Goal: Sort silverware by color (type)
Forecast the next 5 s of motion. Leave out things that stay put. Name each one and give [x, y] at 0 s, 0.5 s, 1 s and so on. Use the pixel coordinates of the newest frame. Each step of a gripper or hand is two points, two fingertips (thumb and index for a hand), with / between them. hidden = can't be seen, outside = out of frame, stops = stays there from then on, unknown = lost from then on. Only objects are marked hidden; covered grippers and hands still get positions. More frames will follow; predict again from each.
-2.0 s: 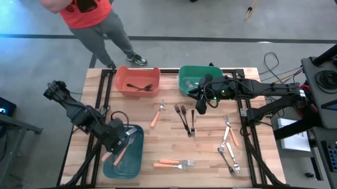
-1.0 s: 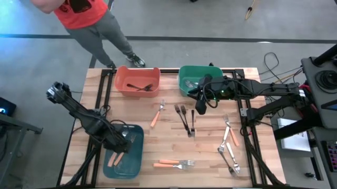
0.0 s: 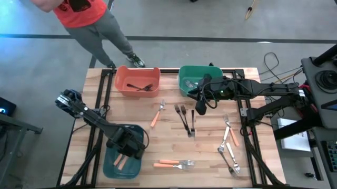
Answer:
robot's left gripper: [127, 155]/[128, 155] [125, 151]/[126, 152] [124, 151]/[126, 152] [124, 151]/[126, 152] [124, 151]/[126, 152] [124, 151]/[126, 152] [123, 150]/[127, 152] [135, 133]/[138, 137] [148, 106]/[149, 110] [156, 109]/[157, 111] [152, 98]/[151, 100]
robot's right gripper: [187, 95]/[188, 94] [188, 95]/[188, 94] [188, 95]/[188, 94] [185, 92]/[185, 90] [185, 92]/[185, 90] [185, 92]/[185, 90] [185, 92]/[186, 90] [185, 100]/[185, 99] [185, 109]/[186, 108] [182, 112]/[183, 111] [186, 116]/[188, 115]

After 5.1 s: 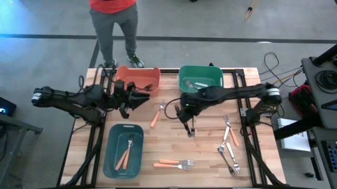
long black fork: [186, 121] [186, 121] [186, 121] [186, 121] [186, 121] [186, 120] [185, 119] [173, 94] [168, 89] [167, 93] [166, 93]
small black fork: [193, 123] [193, 123] [193, 123] [193, 123] [194, 123] [197, 122] [201, 122] stops
robot's left gripper: [149, 95]/[149, 97] [142, 87]/[142, 89] [143, 87]/[143, 89] [144, 88]/[144, 90] [144, 88]/[144, 90] [144, 88]/[144, 90] [144, 88]/[144, 90] [151, 94]/[152, 97] [161, 92]/[161, 98] [168, 91]/[169, 97] [173, 95]/[174, 99]
robot's right gripper: [186, 116]/[187, 115] [187, 118]/[188, 117] [183, 116]/[186, 115] [183, 118]/[187, 115] [182, 117]/[184, 116] [184, 117]/[184, 117] [182, 114]/[182, 114] [172, 93]/[172, 93] [167, 87]/[167, 87] [166, 91]/[166, 91] [166, 91]/[166, 91]

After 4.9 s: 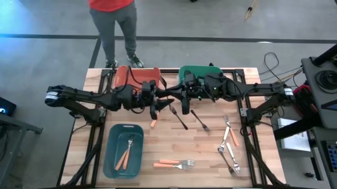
long black fork: [166, 93] [166, 93] [162, 89] [152, 78] [140, 72] [137, 76] [136, 77] [135, 79] stops
robot's left gripper: [174, 94]/[174, 100] [173, 96]/[174, 96] [173, 94]/[173, 94] [150, 76]/[150, 76] [142, 72]/[142, 72] [138, 78]/[138, 78] [138, 80]/[138, 80] [138, 80]/[138, 80] [136, 82]/[136, 82] stops
robot's right gripper: [166, 91]/[166, 91] [166, 91]/[166, 91] [166, 94]/[167, 88] [177, 89]/[179, 83] [180, 90]/[182, 83] [181, 80]/[184, 74] [183, 73]/[187, 68] [183, 73]/[187, 68] [183, 73]/[187, 68] [183, 72]/[187, 67] [188, 52]/[192, 48]

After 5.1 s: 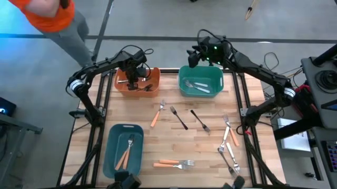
long black fork: [134, 80] [134, 83] [134, 84] [136, 85] [138, 86] stops
robot's left gripper: [135, 83]/[135, 83] [135, 85]/[135, 85] [135, 86]/[135, 86] [136, 85]/[136, 85] [137, 85]/[137, 85] [136, 85]/[137, 86] [145, 75]/[145, 76] [151, 67]/[152, 68] [162, 78]/[162, 79] [168, 101]/[168, 103] [160, 104]/[160, 105]
robot's right gripper: [187, 51]/[192, 47] [188, 45]/[192, 42] [188, 42]/[193, 39] [189, 43]/[193, 40] [189, 44]/[193, 41] [189, 44]/[193, 41] [185, 47]/[189, 45] [177, 76]/[179, 74] [193, 109]/[196, 106] [202, 124]/[206, 120] [210, 128]/[215, 125]

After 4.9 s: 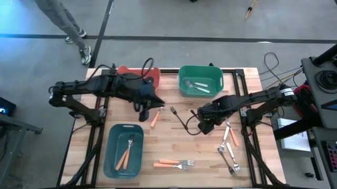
white-handled fork: [224, 140] [224, 140] [224, 140] [224, 140] [224, 140] [223, 138] [213, 116] [202, 94] [194, 76] [198, 76] [196, 78]
person's hand: outside outside outside outside [104, 10]/[101, 13] [172, 22]/[168, 25] [226, 23]/[222, 26] [280, 24]/[276, 27] [323, 24]/[319, 27] outside outside
robot's left gripper: [164, 103]/[164, 105] [153, 102]/[153, 104] [151, 100]/[151, 101] [153, 99]/[153, 101] [153, 95]/[153, 96] [153, 95]/[154, 96] [153, 95]/[153, 96] [152, 92]/[153, 94] [147, 88]/[147, 90] [143, 77]/[144, 78] [141, 73]/[142, 74]
robot's right gripper: [209, 128]/[214, 124] [221, 133]/[227, 130] [226, 135]/[232, 134] [225, 136]/[230, 135] [222, 137]/[227, 136] [221, 135]/[222, 135] [217, 130]/[218, 130] [196, 101]/[197, 100] [191, 78]/[191, 77] [197, 75]/[197, 74] [195, 79]/[195, 78]

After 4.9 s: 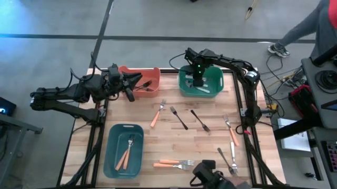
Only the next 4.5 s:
robot's left gripper: [142, 73]/[142, 75] [141, 72]/[142, 73] [142, 72]/[143, 73] [143, 74]/[144, 75] [150, 92]/[150, 93] [157, 107]/[158, 108] [157, 112]/[158, 112] [156, 120]/[157, 120] [162, 122]/[163, 122] [160, 122]/[161, 122]
robot's right gripper: [195, 78]/[195, 77] [195, 80]/[195, 79] [195, 79]/[195, 77] [195, 75]/[196, 72] [193, 77]/[195, 75] [196, 88]/[197, 87] [197, 91]/[198, 90] stops

